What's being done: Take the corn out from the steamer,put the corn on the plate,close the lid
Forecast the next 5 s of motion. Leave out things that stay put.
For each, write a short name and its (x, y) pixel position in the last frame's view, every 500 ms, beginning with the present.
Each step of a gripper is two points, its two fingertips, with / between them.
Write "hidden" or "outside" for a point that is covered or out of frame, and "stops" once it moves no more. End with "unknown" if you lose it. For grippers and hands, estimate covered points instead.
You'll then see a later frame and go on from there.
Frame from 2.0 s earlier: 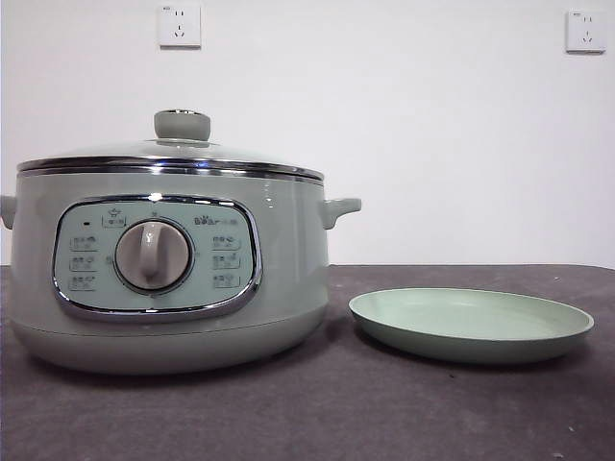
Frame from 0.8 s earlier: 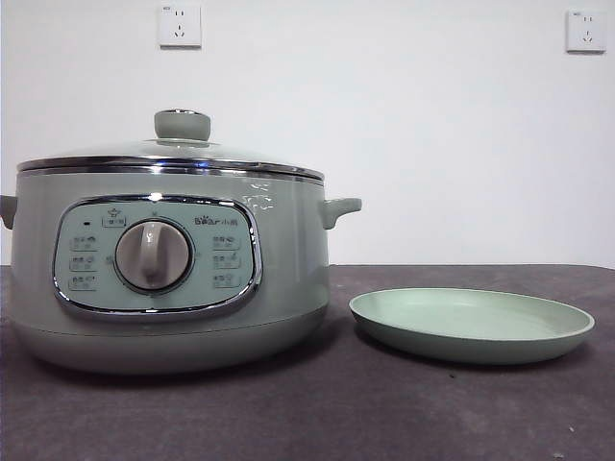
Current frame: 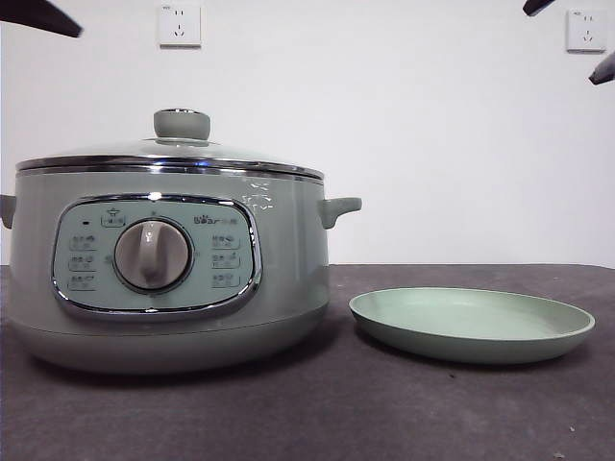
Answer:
glass lid with knob: (171, 152) (171, 152) (171, 152) (146, 97) hidden hidden hidden hidden hidden hidden hidden
yellow corn cob: hidden hidden hidden hidden hidden hidden hidden hidden hidden (232, 101) (368, 54)
left gripper: (80, 34)/(120, 0) (144, 95)/(203, 64) (160, 129)/(209, 119) (134, 70)/(185, 65) outside outside outside outside outside outside outside
right gripper: (526, 12)/(591, 81) (521, 6)/(586, 75) (521, 6)/(586, 75) (455, 5)/(518, 76) (265, 46)/(336, 105) (156, 148)/(229, 169) (130, 229)/(198, 233) (143, 253)/(200, 254) (166, 248)/(195, 243) (206, 123)/(238, 112) (343, 71)/(371, 56)

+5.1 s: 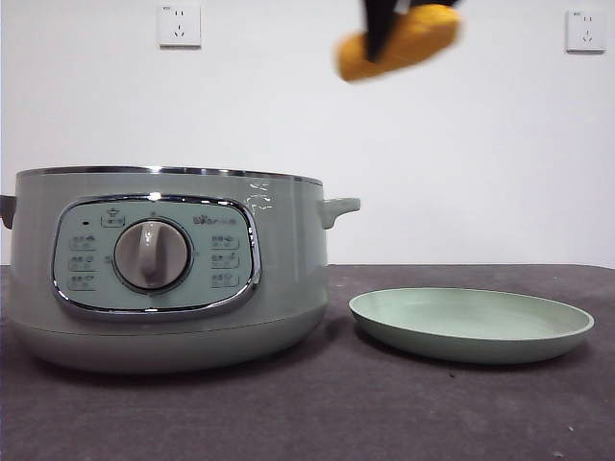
glass lid with knob: hidden (62, 0) (63, 0) (66, 0) (77, 0) (100, 33) (133, 72) (167, 101) (161, 137) (167, 149) (171, 152)
yellow corn cob: (398, 43) (467, 137) (473, 252) (473, 306) (472, 311) stops
left gripper: outside outside outside outside outside (104, 0)/(152, 6) (125, 26)/(175, 30) (161, 69)/(213, 68) (156, 113)/(208, 113) (161, 134)/(211, 130) (160, 139)/(218, 133)
right gripper: (372, 61)/(400, 46) (440, 158)/(474, 137) (447, 271)/(483, 253) (446, 323)/(485, 306) (436, 327)/(493, 312) (430, 252)/(497, 250) (459, 169)/(528, 173) (506, 110)/(578, 114) stops

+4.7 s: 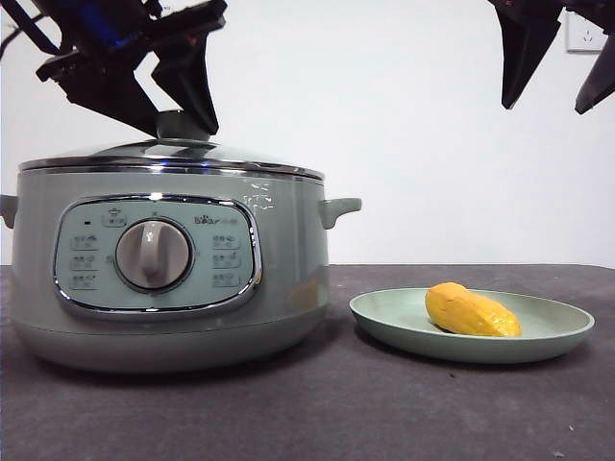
left gripper: (165, 137)/(214, 133) (156, 140)/(221, 133) (69, 8)/(124, 5) (41, 10)/(54, 0) (8, 69)/(10, 62) outside outside outside outside outside outside
right gripper: (507, 109)/(579, 113) (506, 109)/(579, 113) (525, 21)/(561, 30) (592, 12)/(597, 19) (608, 27)/(612, 36) outside outside outside outside outside outside

